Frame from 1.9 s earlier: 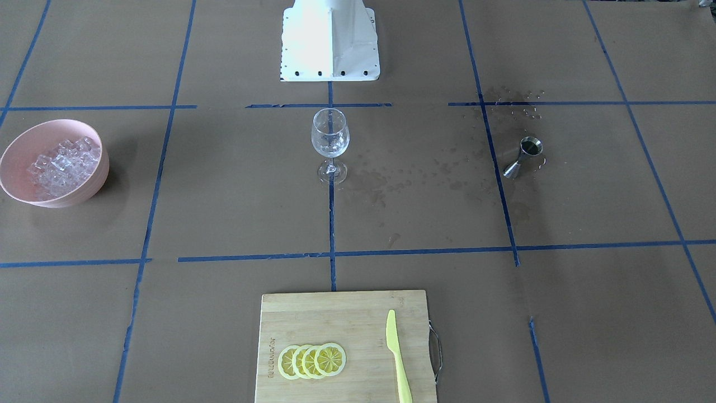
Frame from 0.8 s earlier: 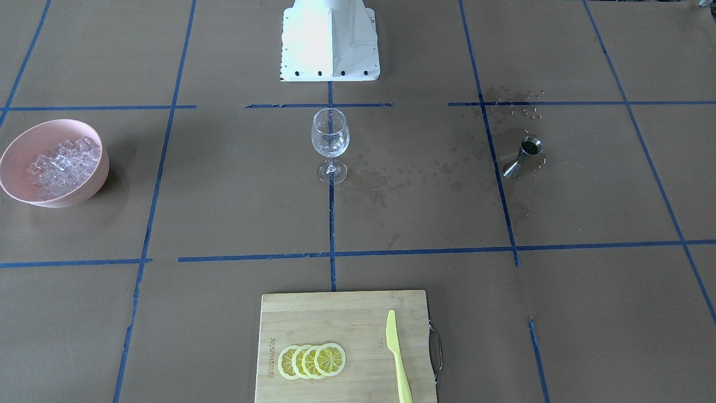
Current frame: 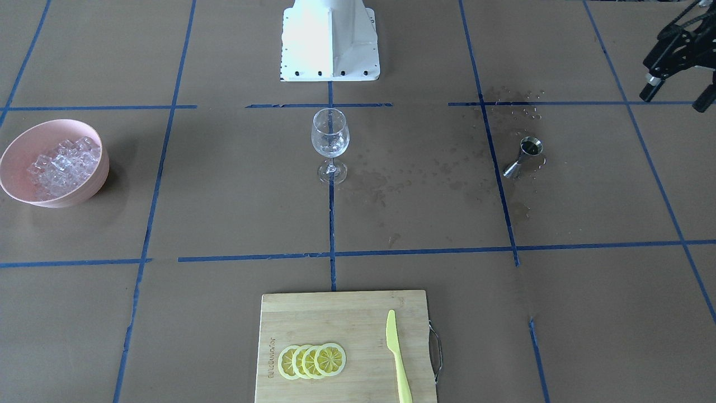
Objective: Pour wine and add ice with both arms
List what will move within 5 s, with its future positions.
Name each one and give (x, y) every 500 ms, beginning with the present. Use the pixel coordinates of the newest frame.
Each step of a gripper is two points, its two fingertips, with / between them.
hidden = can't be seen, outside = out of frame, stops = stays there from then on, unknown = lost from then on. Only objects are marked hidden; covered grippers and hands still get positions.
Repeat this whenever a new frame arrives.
robot's left gripper: (698, 110)/(648, 100) (621, 91)/(579, 84) (593, 96)/(554, 91) (553, 112)/(518, 112) (553, 131)/(519, 133) (545, 148)/(512, 152) (539, 157)/(505, 161) (535, 163)/(503, 167) (533, 168)/(507, 171) (526, 171)/(518, 172) (527, 168)/(519, 169)
robot's right gripper: outside outside outside outside outside outside (3, 171)/outside (23, 172)/outside (32, 173)/outside (42, 173)/(3, 164) (65, 172)/(25, 162)

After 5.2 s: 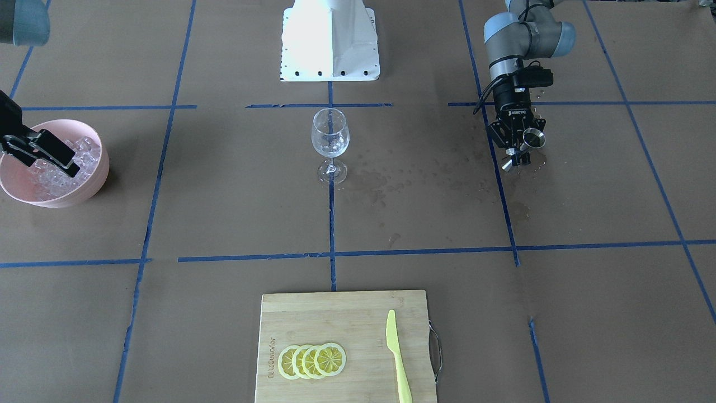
steel jigger: (524, 149) (521, 143) (518, 137) (487, 132) (451, 126) (420, 116) (390, 110) (366, 108) stops
robot's left gripper: (526, 165)/(518, 165) (524, 159)/(515, 160) (523, 155)/(513, 155) (498, 156)/(487, 155) (451, 148)/(440, 146) (418, 138)/(407, 136) (393, 131)/(383, 129) (370, 128)/(361, 127) (370, 128)/(363, 129) (376, 129)/(370, 131) (376, 129)/(371, 131)
robot's right gripper: (74, 172)/(34, 163) (71, 171)/(31, 162) (63, 162)/(23, 154) (73, 155)/(32, 148) (76, 148)/(35, 141) stops

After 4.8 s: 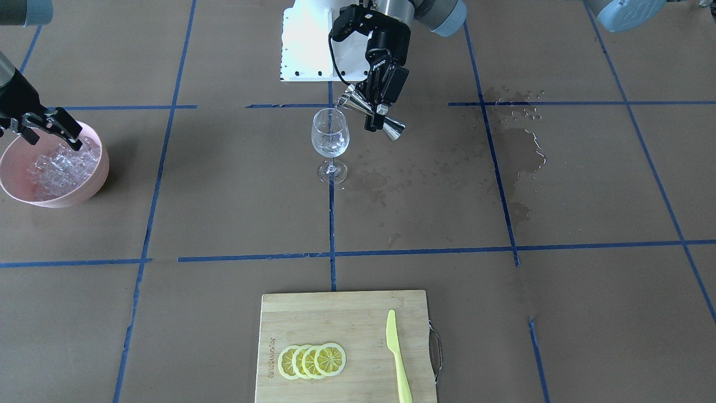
steel jigger: (370, 112) (370, 111) (369, 109) (369, 108) (369, 107) (368, 105) (370, 99) (373, 91) (382, 86) (396, 84) (411, 84)
robot's left gripper: (377, 129)/(372, 131) (375, 128)/(371, 131) (375, 125)/(372, 128) (374, 122)/(372, 126) (374, 122)/(372, 126) (373, 121)/(371, 125) (369, 114)/(364, 117) (374, 108)/(366, 109) (406, 103)/(395, 104) (412, 99)/(401, 99) (416, 106)/(405, 106)

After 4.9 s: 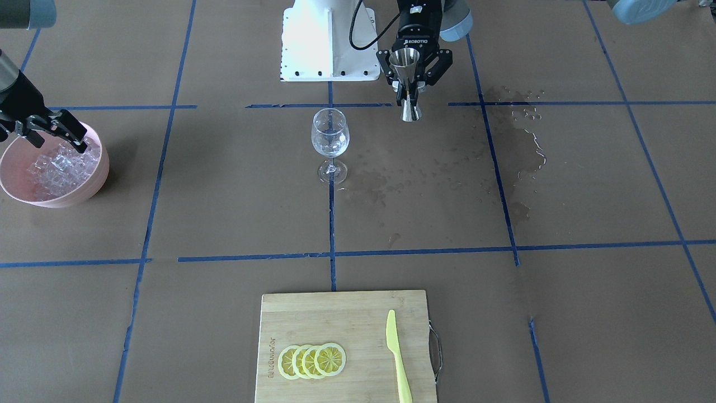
steel jigger: (407, 83) (427, 91) (447, 98) (465, 105) (474, 110) (484, 114) (492, 118) (495, 119) stops
robot's left gripper: (413, 104)/(402, 104) (431, 112)/(420, 113) (451, 119)/(441, 120) (473, 124)/(462, 124) (484, 128)/(473, 129) (493, 134)/(483, 134) (498, 137)/(488, 136) (500, 138)/(490, 138) stops
robot's right gripper: (83, 150)/(43, 145) (84, 149)/(44, 144) (72, 160)/(32, 152) (69, 163)/(30, 154) (74, 162)/(37, 155) (76, 163)/(43, 156) (74, 163)/(43, 157) (74, 163)/(46, 157) (77, 160)/(52, 155) (71, 159)/(61, 157) (70, 157)/(60, 156)

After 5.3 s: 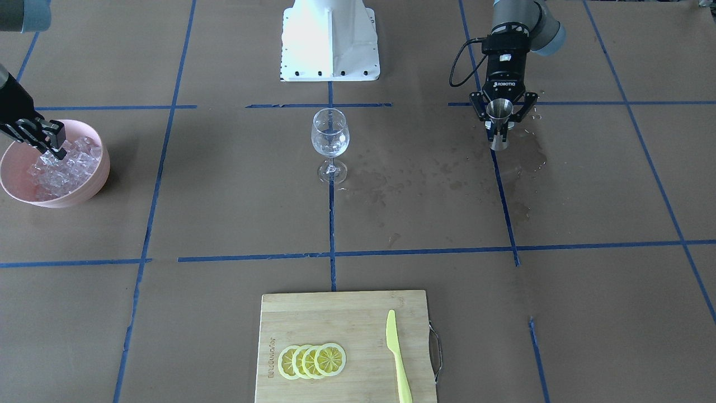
steel jigger: (499, 123) (505, 132) (512, 140) (519, 146) (522, 149) stops
clear ice cube: (51, 157) (39, 153) (33, 149) (36, 142) (41, 138) (44, 137) (46, 137) (54, 137) (85, 137) (127, 136) (199, 136)
robot's left gripper: (503, 141)/(493, 141) (505, 148)/(495, 147) (514, 158)/(505, 157) (520, 163)/(512, 162) (523, 165)/(515, 165) (523, 165)/(514, 165) (523, 165)/(510, 164) (526, 163)/(497, 161) (535, 152)/(499, 147) (523, 142)/(489, 134) (522, 123)/(488, 114)
robot's right gripper: (62, 156)/(52, 155) (47, 153)/(37, 152) (47, 147)/(36, 146) (50, 140)/(39, 140) (57, 138)/(46, 138) (60, 136)/(49, 137) (62, 135)/(51, 136) (67, 136)/(56, 137) (88, 137)/(78, 139) (141, 135)/(131, 138) (226, 135)/(215, 138)

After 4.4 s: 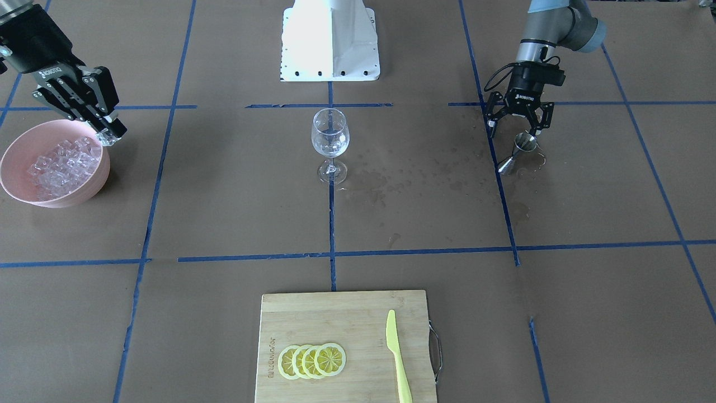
clear ice cube: (107, 137) (180, 136) (253, 136) (309, 133) (316, 123) (323, 113) (327, 115) (329, 128) (330, 140) stops
robot's left gripper: (527, 144)/(492, 138) (523, 128)/(489, 120) (524, 112)/(489, 104) (529, 100)/(493, 91) (540, 97)/(504, 86) (538, 93)/(500, 83) (534, 90)/(495, 81) (534, 88)/(493, 79) (561, 99)/(509, 91) (625, 133)/(568, 123) outside/(680, 183)
robot's right gripper: (125, 135)/(115, 137) (203, 135)/(192, 137) (276, 136)/(265, 138) (327, 131)/(316, 133) (341, 118)/(331, 120) (339, 109)/(329, 110) (338, 108)/(326, 109) (348, 103)/(312, 107) (332, 108)/(290, 112) (265, 138)/(219, 143) (146, 191)/(88, 196)

